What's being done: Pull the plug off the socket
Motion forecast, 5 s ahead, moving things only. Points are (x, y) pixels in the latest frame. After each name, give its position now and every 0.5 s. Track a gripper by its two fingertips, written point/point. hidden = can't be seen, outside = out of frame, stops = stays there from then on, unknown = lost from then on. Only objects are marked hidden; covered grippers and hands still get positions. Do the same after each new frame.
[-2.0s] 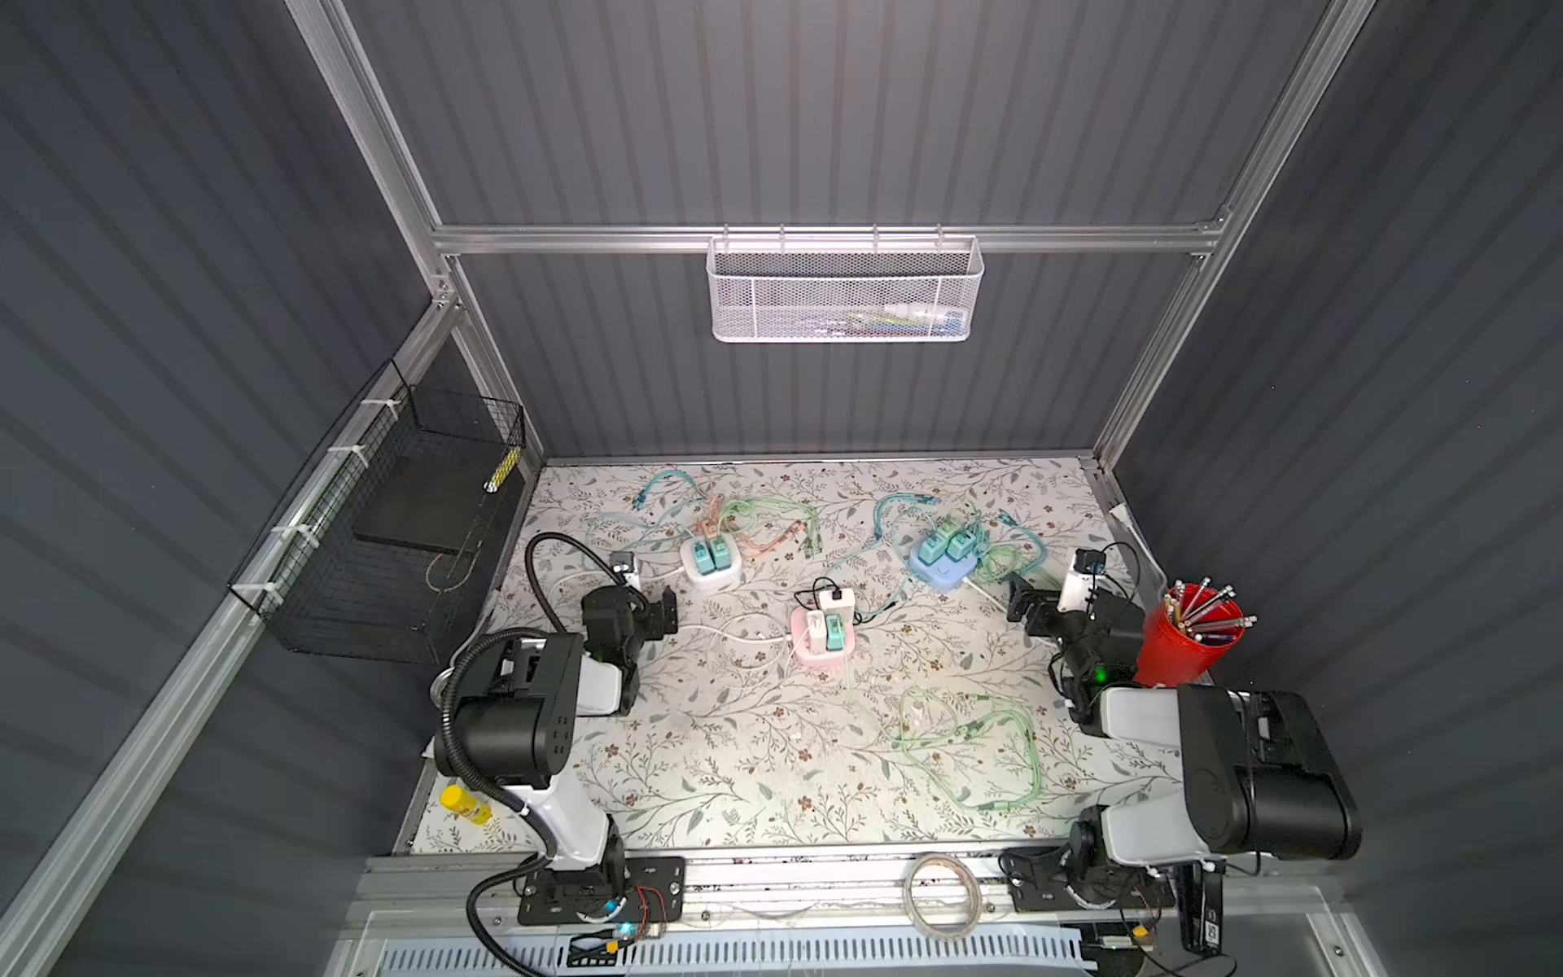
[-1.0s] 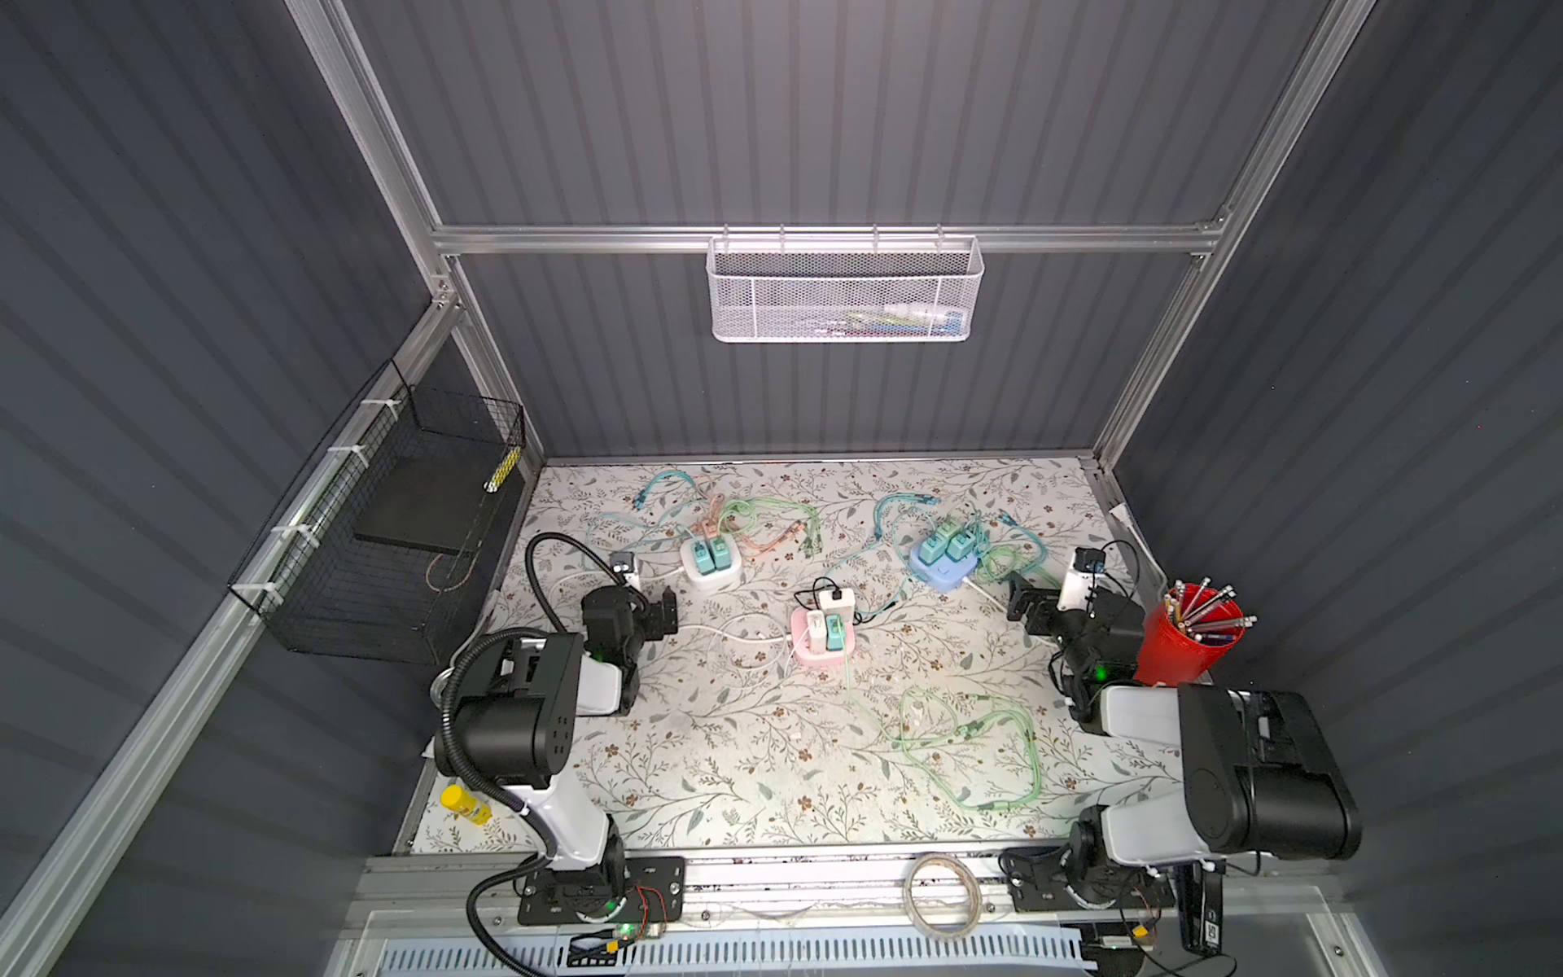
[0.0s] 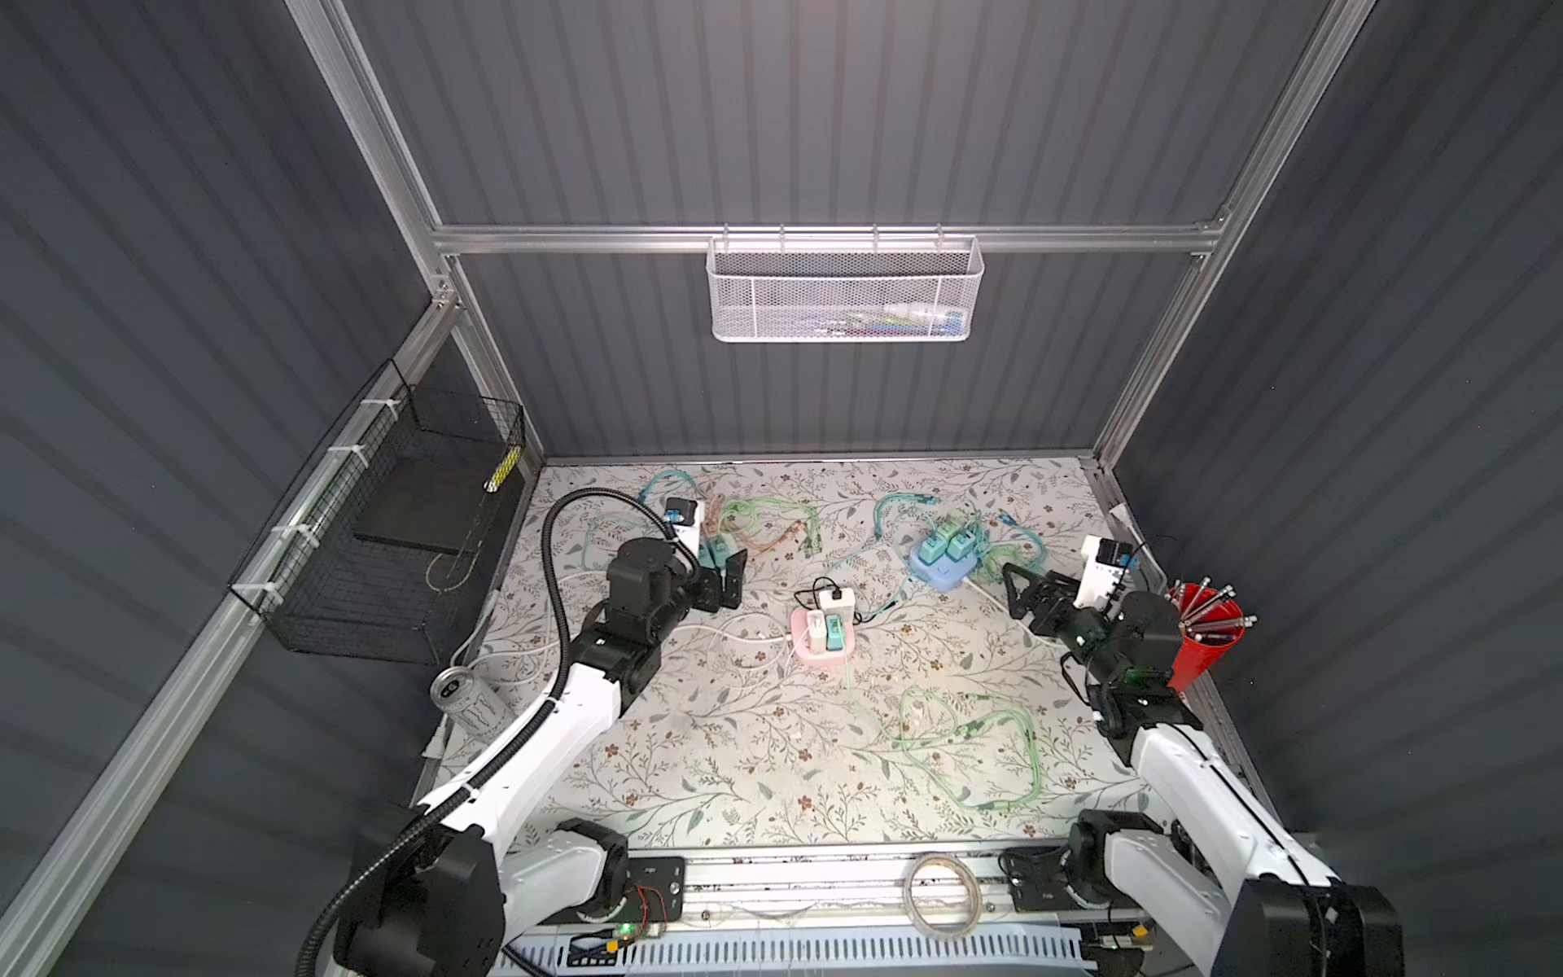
pink power socket: (823, 637) (823, 637) (823, 637) (823, 637) (827, 640) (840, 648) (848, 648) stops
white plug with white cable: (816, 630) (816, 630) (816, 630) (816, 630) (822, 635) (835, 641) (843, 642) stops
robot's left gripper: (687, 543)/(748, 557) (759, 601)/(808, 637) (790, 613)/(826, 655) (811, 613)/(835, 652) (816, 622)/(834, 654) (834, 631)/(848, 653) stops
robot's right gripper: (1003, 569)/(1042, 577) (911, 622)/(942, 624) (872, 621)/(896, 627) (856, 623)/(876, 629) (856, 632)/(875, 639) (859, 631)/(879, 639) (871, 632)/(890, 640) stops

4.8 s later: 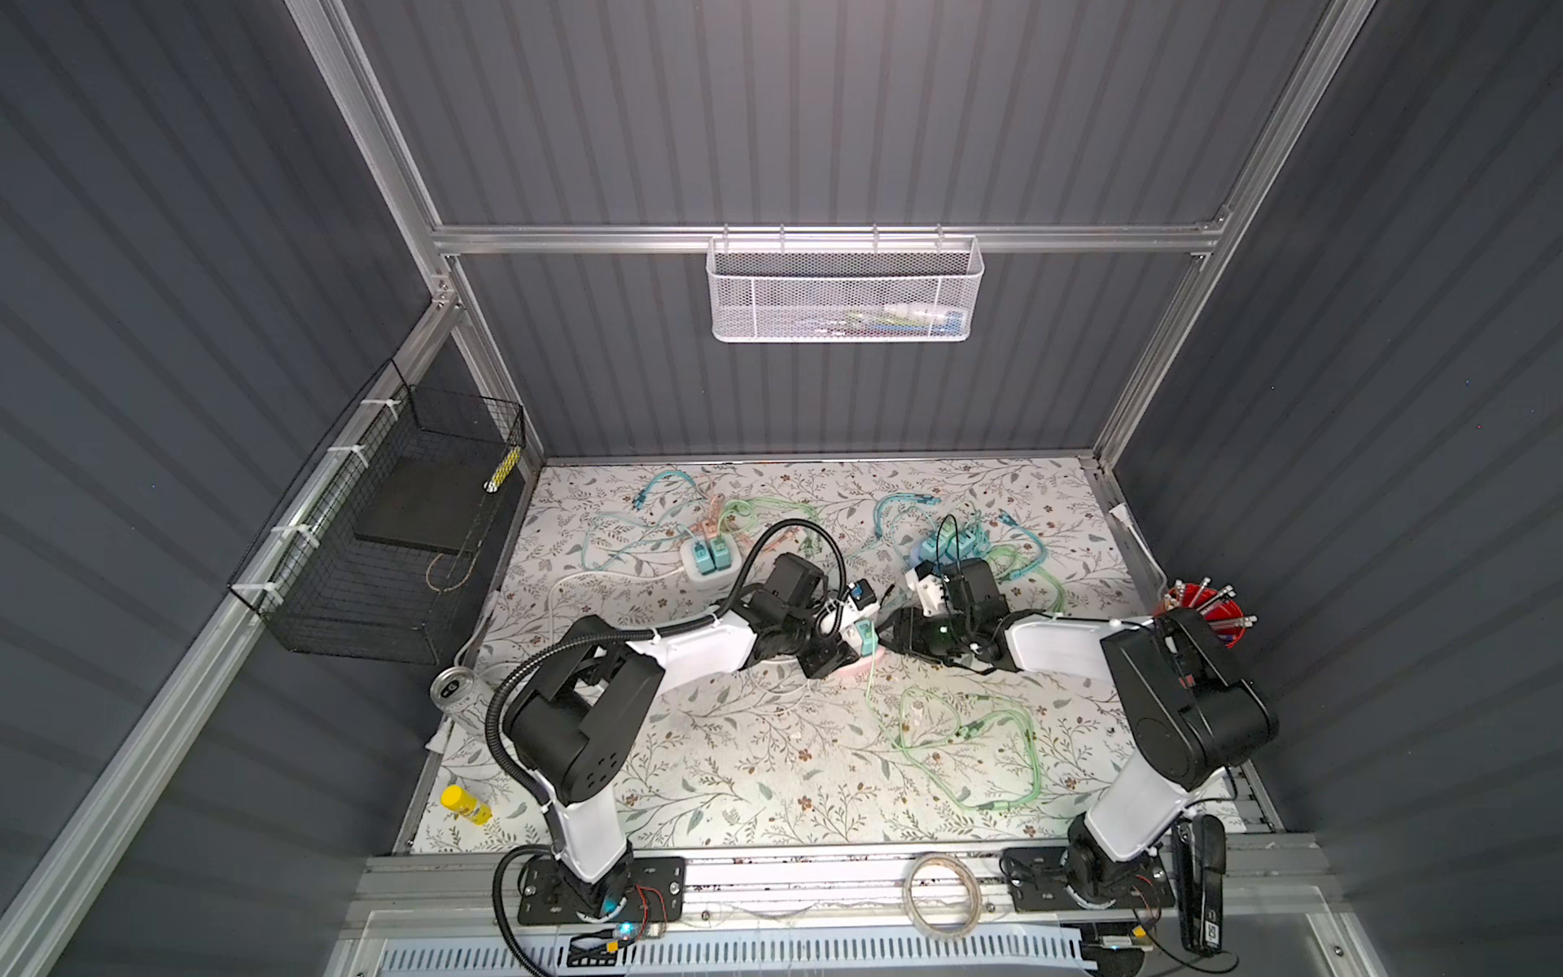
white plug with white cable: (847, 642) (850, 642) (850, 642) (851, 642) (852, 642) (852, 640) (851, 636) (850, 633) (831, 645) (811, 655) hidden
robot's left gripper: (844, 635)/(857, 660) (845, 634)/(858, 658) (847, 634)/(860, 657) (848, 633)/(863, 655) (852, 634)/(866, 658) (847, 632)/(860, 654) (850, 634)/(864, 658) (852, 627)/(865, 649) (834, 639)/(849, 661) (802, 642)/(822, 659) (780, 651)/(804, 664)

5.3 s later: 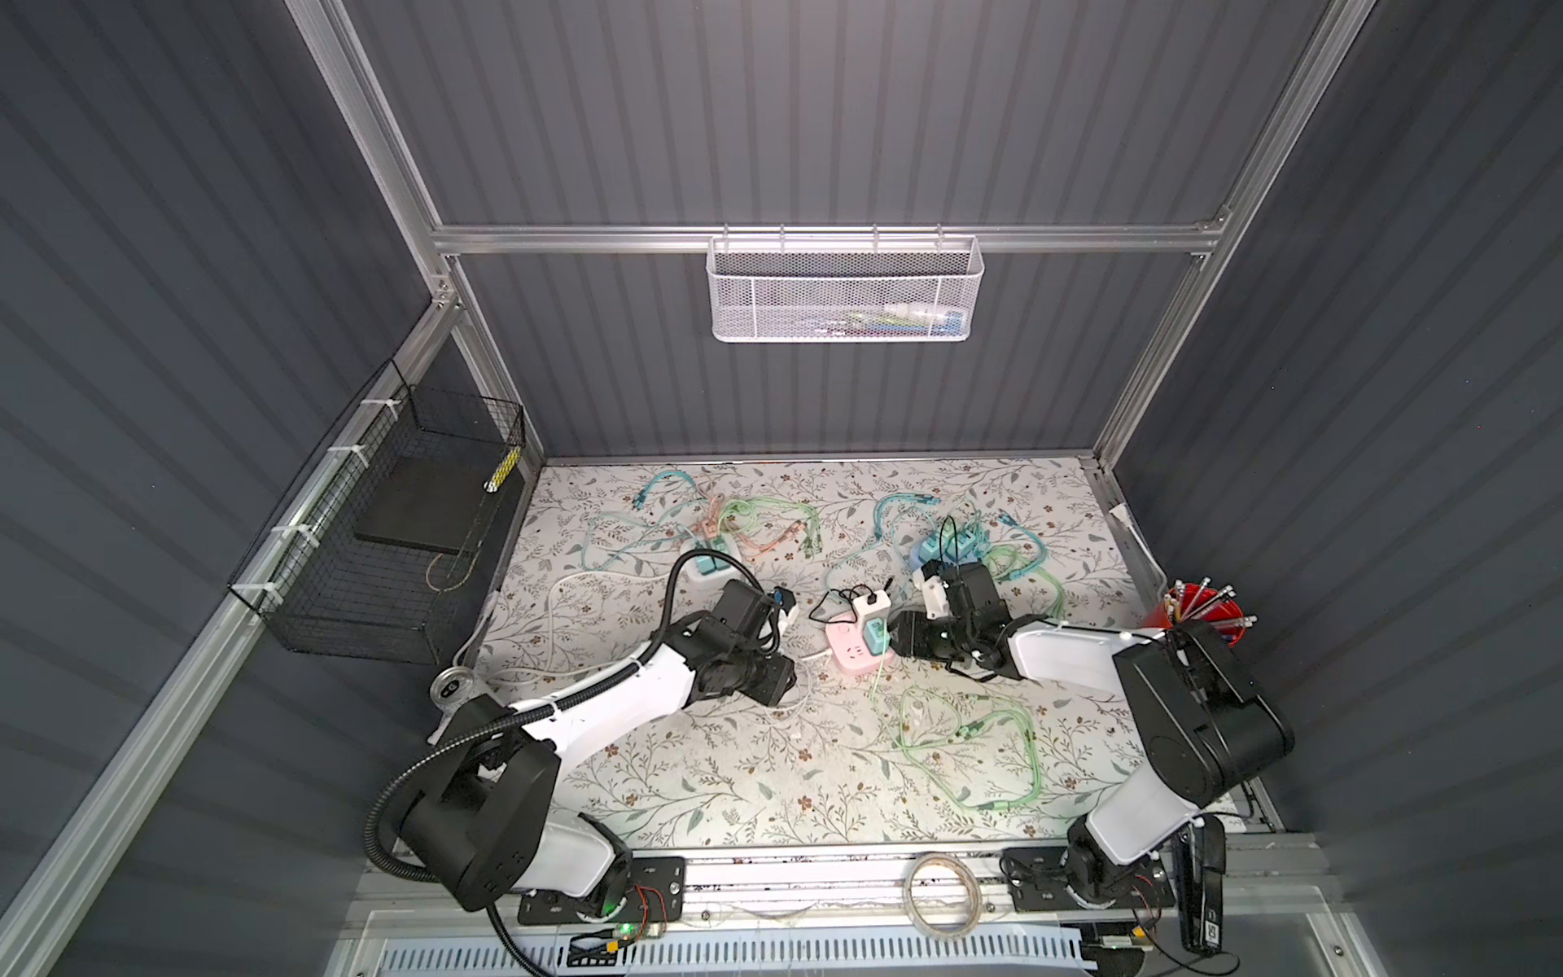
robot's left gripper: (767, 670)/(792, 682) (764, 685)/(789, 696) (772, 677)/(796, 689) (770, 664)/(806, 682) (774, 631)/(826, 656) (778, 617)/(832, 643) (781, 618)/(835, 642) (781, 621)/(835, 644) (786, 623)/(840, 644) stops
robot's right gripper: (885, 636)/(908, 640) (887, 637)/(910, 641) (890, 638)/(914, 641) (895, 632)/(921, 635) (915, 633)/(944, 634) (918, 624)/(951, 619) (880, 645)/(915, 632) (869, 642)/(903, 631) (869, 647)/(898, 637) (864, 644)/(889, 636) (869, 644)/(885, 638)

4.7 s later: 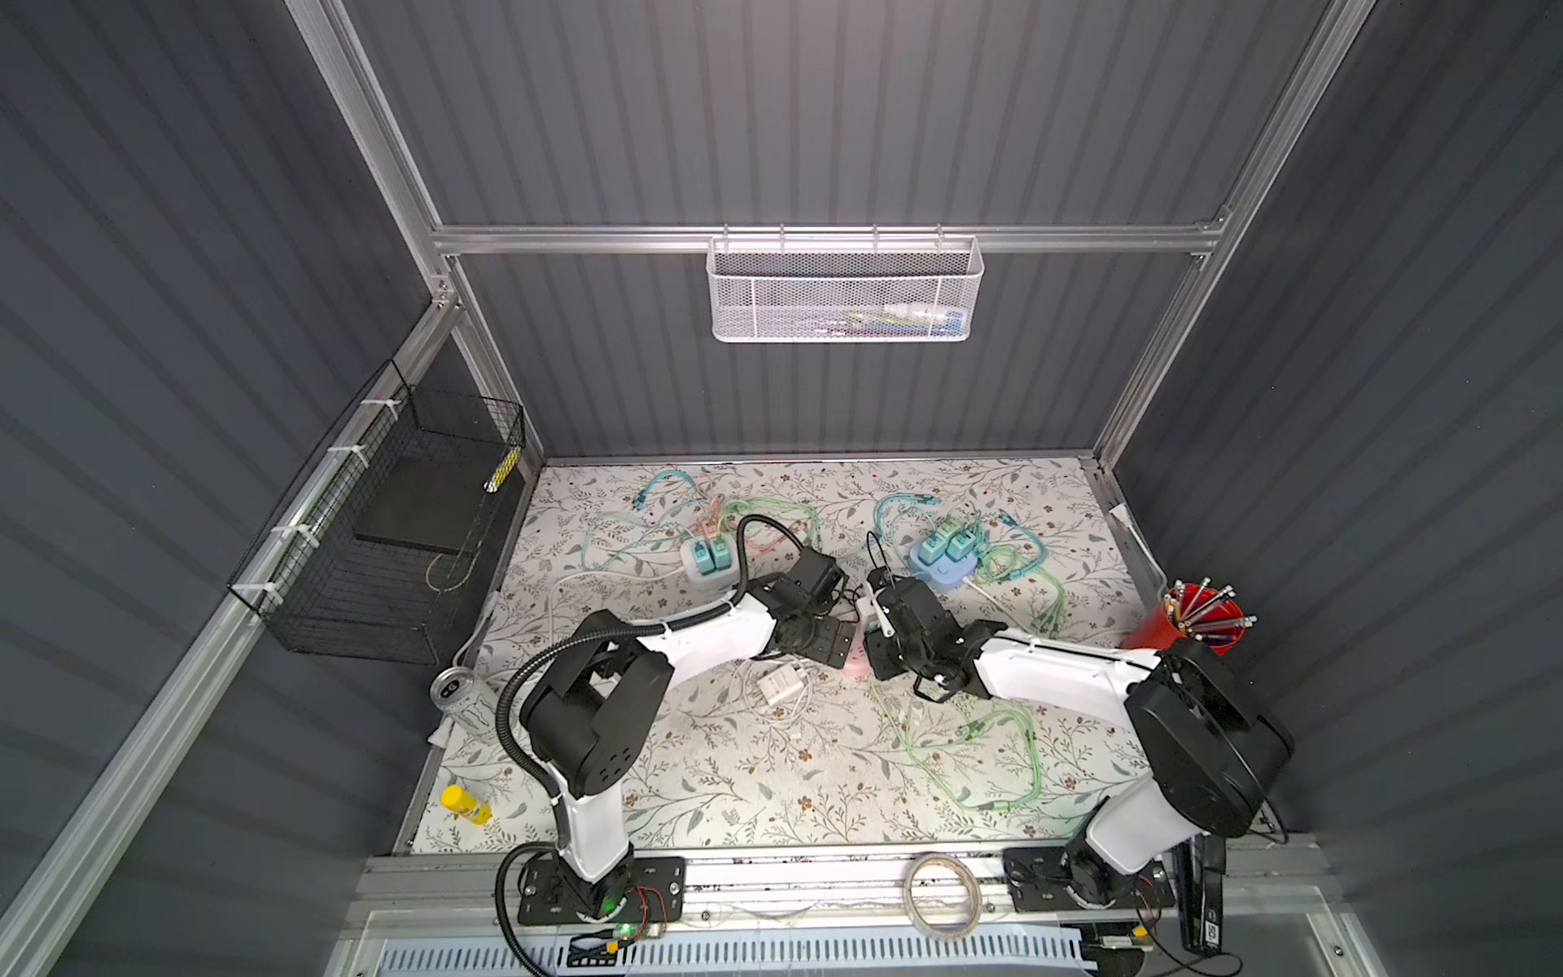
robot's right gripper: (867, 644)/(887, 637) (870, 644)/(885, 638) (871, 643)/(886, 638) (873, 643)/(888, 637) (873, 635)/(888, 629) (889, 633)/(904, 629) (914, 642)/(928, 641) (918, 651)/(932, 653) (921, 650)/(933, 654) (926, 657)/(944, 663) (941, 654)/(978, 666)

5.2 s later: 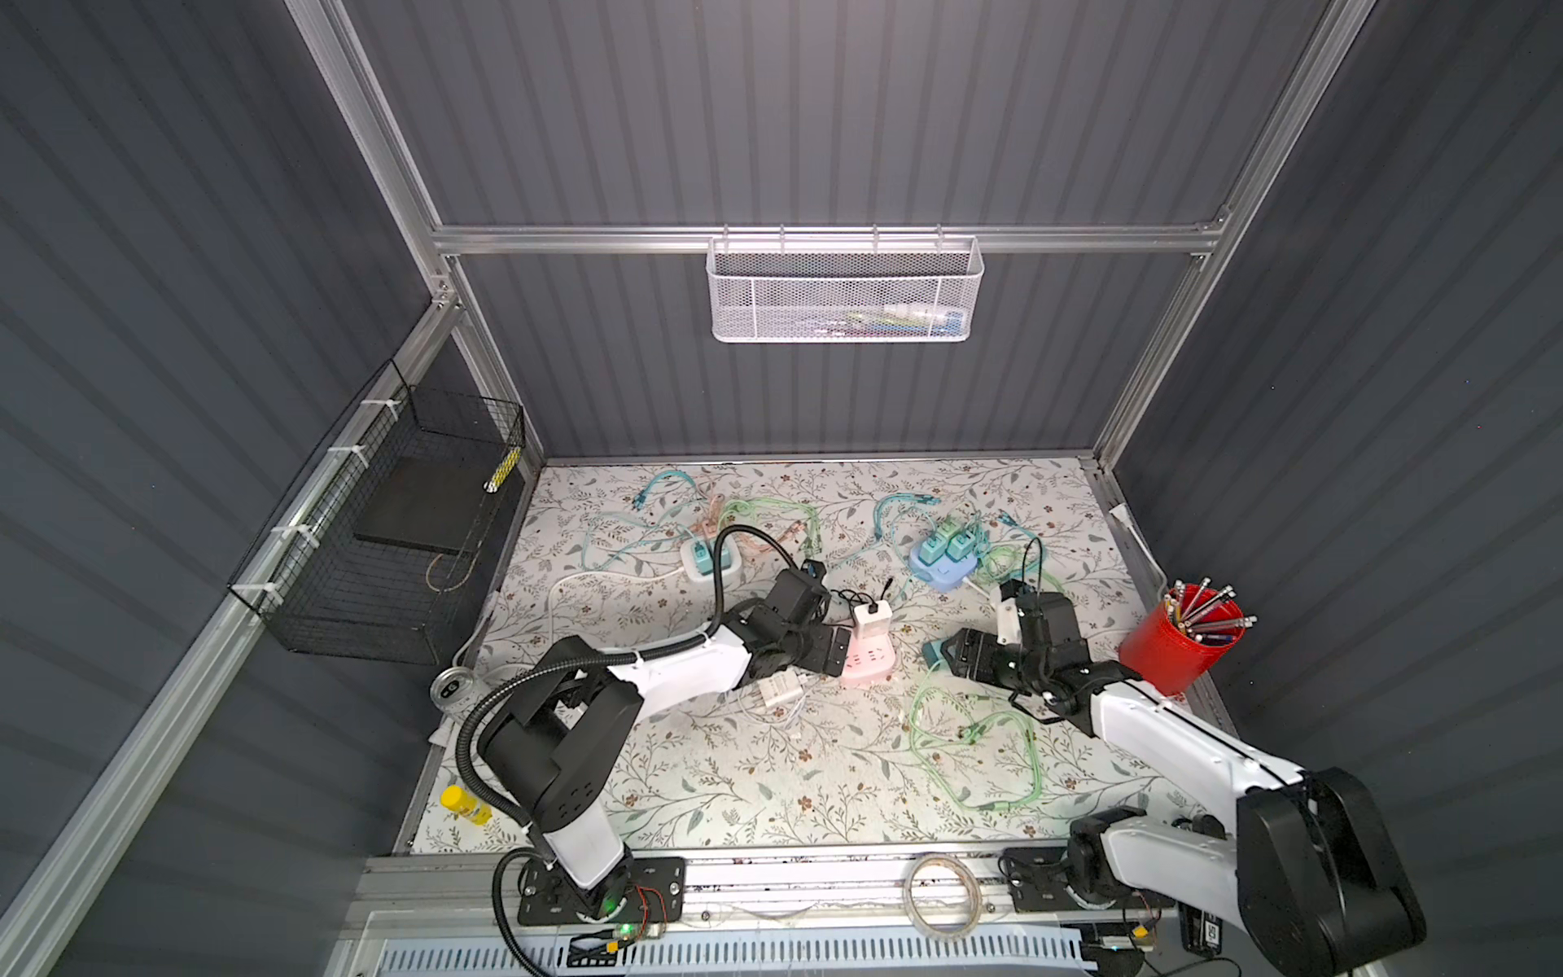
robot's right gripper: (944, 647)/(985, 658) (935, 631)/(985, 634) (895, 648)/(947, 635) (863, 644)/(916, 624) (859, 638)/(909, 619) (857, 633)/(903, 615) (856, 629)/(894, 615) stops

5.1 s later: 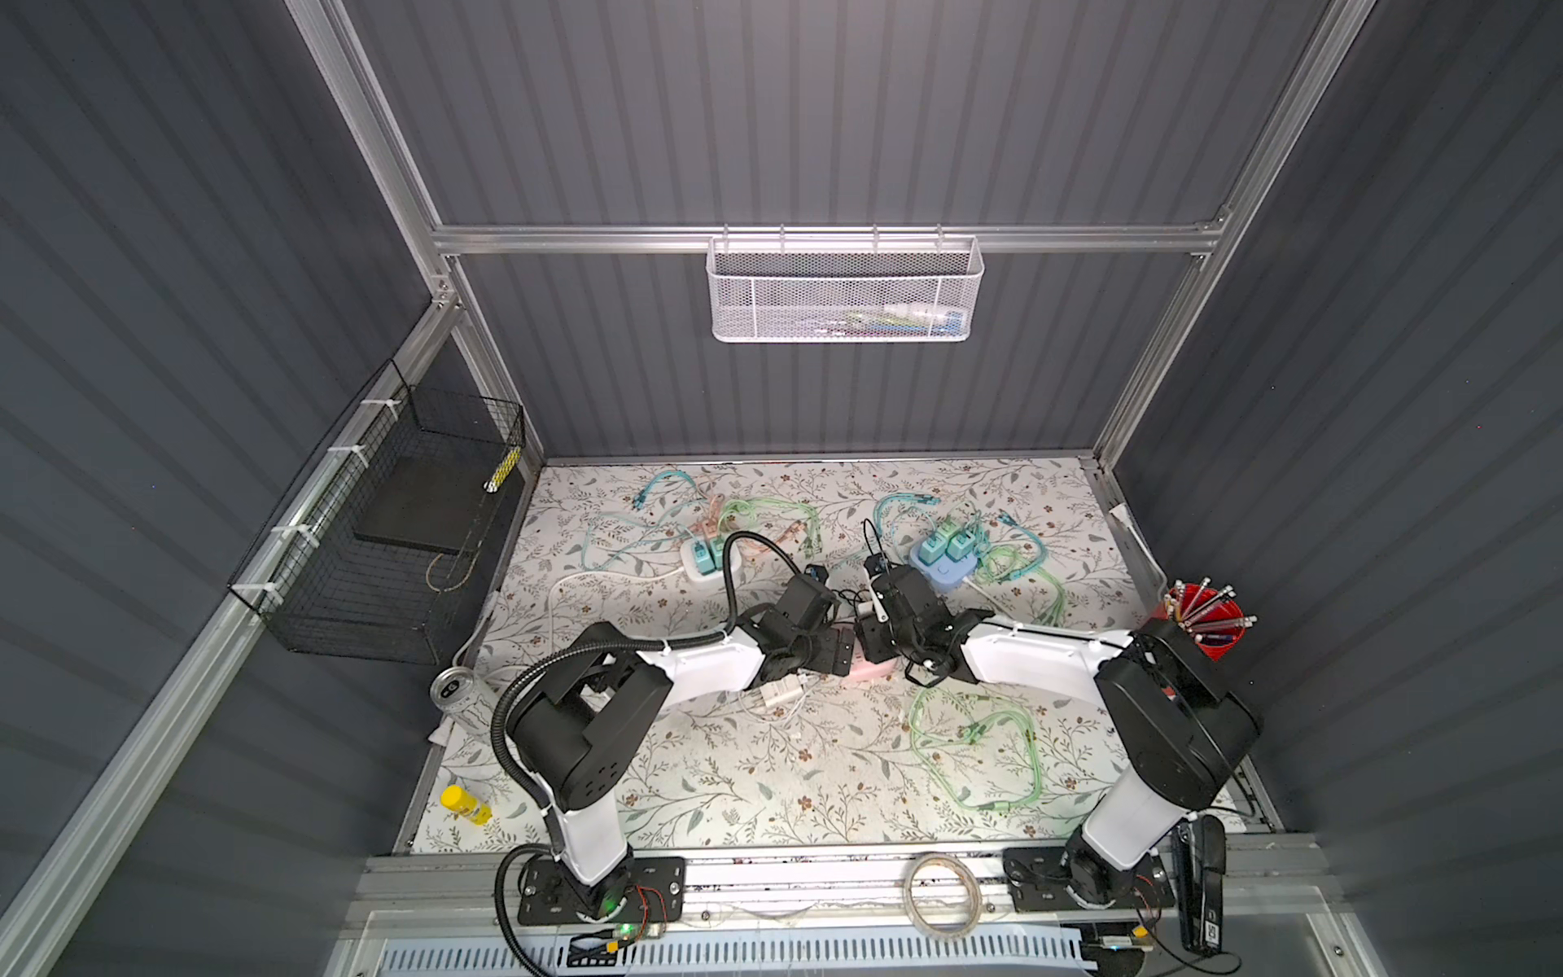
robot's left gripper: (800, 637)/(851, 648) (801, 640)/(848, 649) (808, 638)/(855, 646) (810, 638)/(857, 646) (810, 639)/(857, 647) (809, 639)/(857, 647) (805, 642)/(853, 651) (793, 649)/(846, 660) (776, 637)/(833, 650) (757, 615)/(815, 623) (752, 595)/(810, 603)
robot's right gripper: (857, 629)/(887, 619) (859, 631)/(889, 621) (859, 631)/(889, 621) (861, 631)/(891, 621) (864, 628)/(895, 619) (864, 627)/(895, 617) (864, 608)/(895, 598) (846, 592)/(875, 583) (849, 591)/(878, 586) stops

